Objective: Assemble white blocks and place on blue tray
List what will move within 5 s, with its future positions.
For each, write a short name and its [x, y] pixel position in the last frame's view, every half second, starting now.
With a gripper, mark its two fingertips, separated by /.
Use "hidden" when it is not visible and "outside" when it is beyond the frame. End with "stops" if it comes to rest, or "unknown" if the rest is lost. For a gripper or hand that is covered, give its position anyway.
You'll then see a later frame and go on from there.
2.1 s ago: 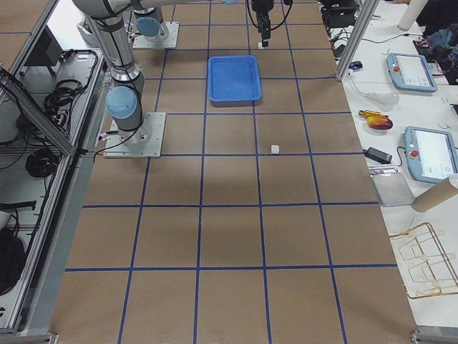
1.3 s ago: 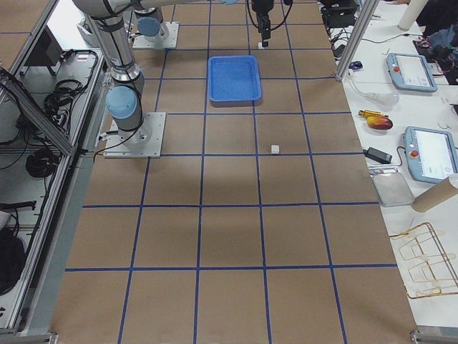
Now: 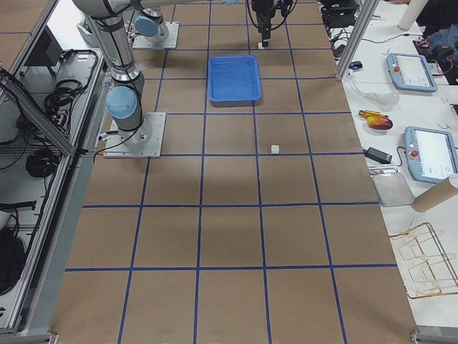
white block: [260, 45] [260, 45] [260, 45] [260, 45] [253, 54] [244, 63] [237, 70] [237, 73] [236, 76] stops
robot's left gripper: [264, 31]/[266, 40] [263, 36]/[264, 45] [260, 41]/[261, 49] [260, 43]/[261, 47] [258, 42]/[259, 45] [244, 56]/[245, 60] [235, 70]/[236, 74] [234, 77]/[235, 81] [236, 71]/[238, 80] [242, 59]/[244, 68] [240, 62]/[241, 67]
robot's right gripper: [262, 33]/[265, 47] [262, 33]/[265, 47] [262, 33]/[265, 47] [262, 33]/[265, 47] [262, 33]/[266, 47] [262, 34]/[266, 47] [262, 45]/[270, 58] [261, 89]/[276, 102] [262, 132]/[281, 143] [267, 147]/[287, 152] [270, 148]/[289, 152]

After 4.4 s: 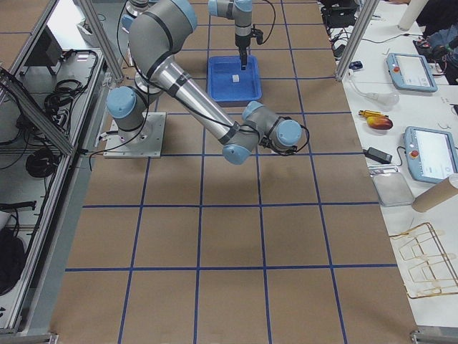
robot's left gripper: [242, 60]/[244, 70] [241, 60]/[242, 67] [239, 68]/[239, 68] [238, 69]/[238, 69] stops
robot's right gripper: [266, 146]/[285, 152] [270, 149]/[289, 152] [269, 148]/[287, 152] [275, 149]/[282, 150] [269, 129]/[277, 130] [253, 97]/[260, 98] [245, 79]/[251, 78] [237, 79]/[244, 79] stops

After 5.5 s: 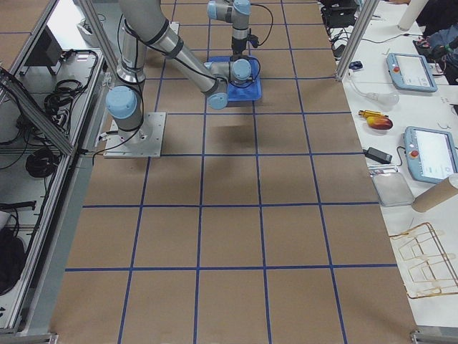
robot's left gripper: [237, 72]/[237, 72] [237, 72]/[237, 72] [237, 72]/[237, 72] [236, 72]/[236, 72] [235, 74]/[235, 74] [235, 74]/[235, 74] [234, 75]/[234, 75] [237, 74]/[237, 74] [244, 66]/[244, 66] [249, 47]/[250, 48] [253, 5]/[254, 9]
robot's right gripper: [235, 81]/[241, 81] [234, 81]/[240, 81] [229, 81]/[241, 82] [234, 77]/[250, 78] [248, 66]/[265, 70] [257, 60]/[274, 67] [263, 60]/[279, 69] [264, 55]/[276, 67] [254, 44]/[256, 57] [247, 42]/[247, 56] [258, 36]/[259, 50]

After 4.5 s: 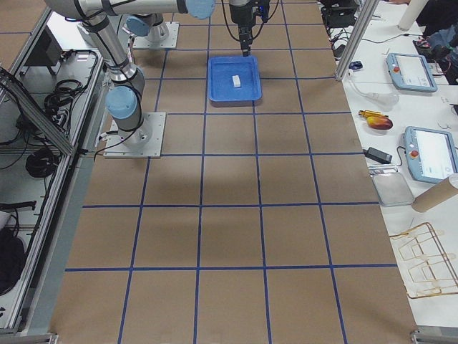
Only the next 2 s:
robot's left gripper: [250, 45]/[250, 45] [253, 2]/[254, 6] outside stops
robot's right gripper: [247, 42]/[248, 55] [258, 36]/[259, 50] [257, 35]/[258, 50] [255, 37]/[256, 51] [252, 36]/[253, 50]

